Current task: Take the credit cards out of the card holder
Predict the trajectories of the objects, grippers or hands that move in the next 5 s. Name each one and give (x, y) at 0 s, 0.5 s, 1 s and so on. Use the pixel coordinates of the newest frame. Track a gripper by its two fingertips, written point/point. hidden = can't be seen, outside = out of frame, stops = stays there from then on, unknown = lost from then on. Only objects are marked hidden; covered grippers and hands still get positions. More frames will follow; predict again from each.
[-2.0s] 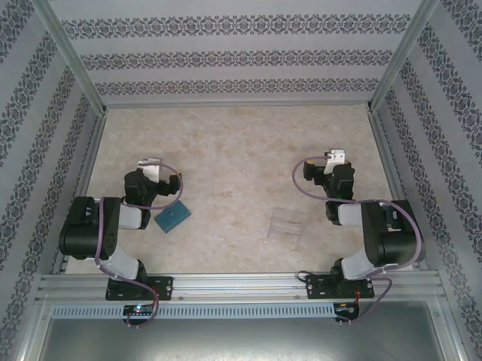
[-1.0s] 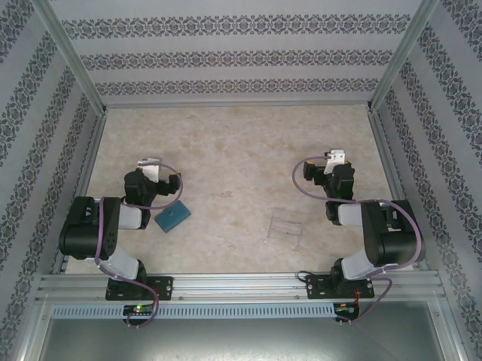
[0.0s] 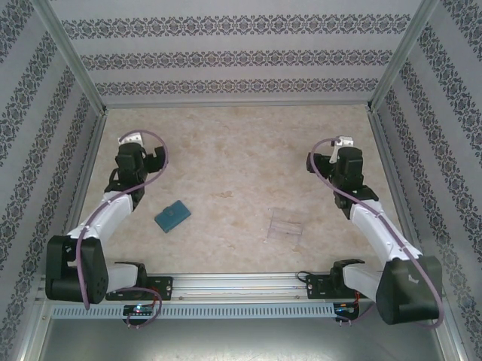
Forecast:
clear acrylic card stand: (285, 226) (285, 226) (285, 226) (285, 226) (281, 220) (271, 204) (260, 188) (243, 165) (236, 160) stops
robot's left gripper: (132, 155)/(159, 149) (138, 160)/(165, 153) (143, 169)/(169, 164) (134, 168)/(162, 166) (134, 168)/(162, 166) (134, 168)/(163, 165) (135, 168)/(163, 165) (136, 167)/(164, 165) (138, 168)/(166, 166) (139, 169)/(167, 167) (150, 176)/(176, 173)
robot's right gripper: (313, 154)/(337, 157) (311, 186)/(329, 193) (303, 211)/(312, 215) (302, 217)/(309, 220) (302, 221)/(307, 223) (302, 223)/(303, 224) (288, 199)/(289, 199) (259, 159)/(259, 159) (249, 152)/(250, 152) (248, 156)/(251, 155) (247, 152)/(253, 151)

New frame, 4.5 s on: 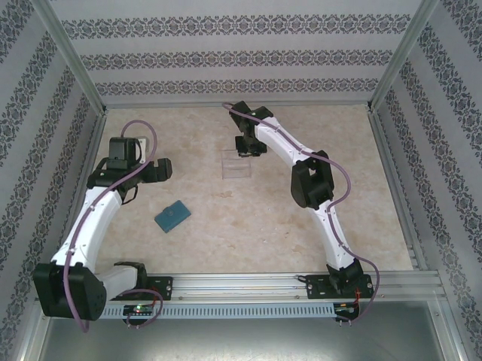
teal card holder: (172, 216) (172, 216) (172, 216) (174, 218) (183, 231) (188, 240) (190, 246) (193, 252) (198, 253) (208, 246) (223, 232)
robot's left gripper: (139, 169)/(167, 167) (150, 176)/(176, 173) (157, 192)/(181, 183) (166, 209)/(190, 202) (176, 222)/(202, 222) (179, 230)/(206, 233) (182, 236)/(208, 237) (183, 246)/(210, 249) (186, 252)/(211, 257) (198, 243)/(218, 247) (213, 229)/(233, 232)
robot's right gripper: (248, 156)/(251, 155) (247, 151)/(253, 151) (247, 143)/(259, 144) (250, 153)/(264, 154) (253, 158)/(268, 159) (258, 163)/(275, 164) (257, 162)/(276, 163) (256, 162)/(276, 164) (255, 163)/(275, 164) (257, 167)/(276, 167) (260, 169)/(279, 170)

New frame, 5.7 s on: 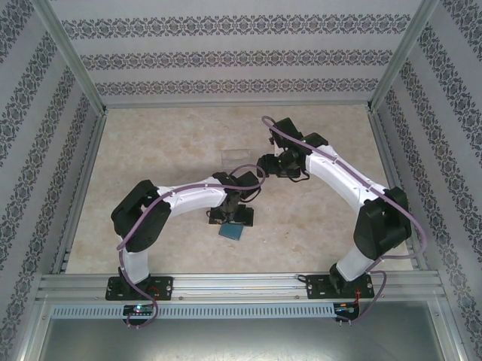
teal card holder: (233, 225) (233, 225) (233, 225) (233, 224) (235, 222) (236, 220) (237, 219) stops
robot's left gripper: (221, 222)/(245, 224) (225, 219)/(238, 221) (226, 223)/(235, 225) (229, 224)/(231, 224) (232, 224)/(232, 224) (232, 222)/(232, 222) (221, 221)/(222, 221) (215, 221)/(231, 218) (223, 216)/(239, 215) (222, 221)/(226, 220) (220, 225)/(220, 225)
robot's right gripper: (263, 173)/(282, 173) (266, 184)/(285, 185) (265, 199)/(282, 201) (258, 214)/(273, 218) (241, 217)/(253, 222) (242, 218)/(246, 220) (246, 217)/(247, 217) (248, 218)/(256, 221) (249, 218)/(257, 221) (250, 218)/(258, 220) (238, 213)/(257, 213)

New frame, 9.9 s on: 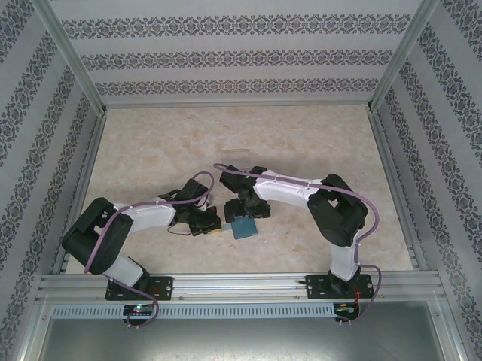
teal card holder: (242, 223) (242, 223) (242, 223) (243, 223) (244, 223) (245, 223) (250, 222) (253, 222) (250, 223) stops
robot's left gripper: (221, 229)/(221, 229) (221, 229)/(221, 229) (221, 229)/(221, 229) (221, 229)/(221, 229) (221, 229)/(221, 229) (221, 228)/(221, 228) (221, 228)/(221, 228) (220, 228)/(221, 228) (214, 215)/(222, 213) (228, 216)/(234, 214) (236, 210)/(241, 209)
robot's right gripper: (234, 220)/(258, 217) (234, 221)/(259, 218) (234, 221)/(259, 218) (234, 222)/(259, 219) (236, 221)/(261, 218) (239, 220)/(264, 216) (249, 219)/(274, 215) (248, 222)/(272, 220) (240, 219)/(262, 219) (245, 217)/(262, 218) (258, 214)/(267, 215)

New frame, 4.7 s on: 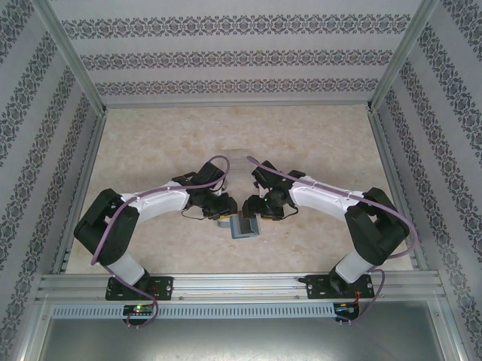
teal card holder: (245, 223) (248, 222) (251, 221) (245, 220) (234, 220) stops
robot's left gripper: (230, 216)/(236, 214) (241, 210)/(245, 209) (243, 218)/(245, 218) (239, 219)/(241, 219) (220, 218)/(222, 217) (218, 218)/(220, 218) (215, 219)/(217, 218) (213, 221)/(215, 221) (215, 220)/(216, 220) (222, 217)/(223, 216) (221, 218)/(221, 218)
robot's right gripper: (247, 217)/(263, 218) (261, 215)/(267, 215) (265, 216)/(269, 217) (270, 219)/(273, 220) (254, 215)/(256, 215) (256, 215)/(266, 216) (258, 220)/(268, 219) (258, 214)/(268, 214) (249, 207)/(258, 207) (232, 210)/(240, 211) (235, 215)/(242, 216)

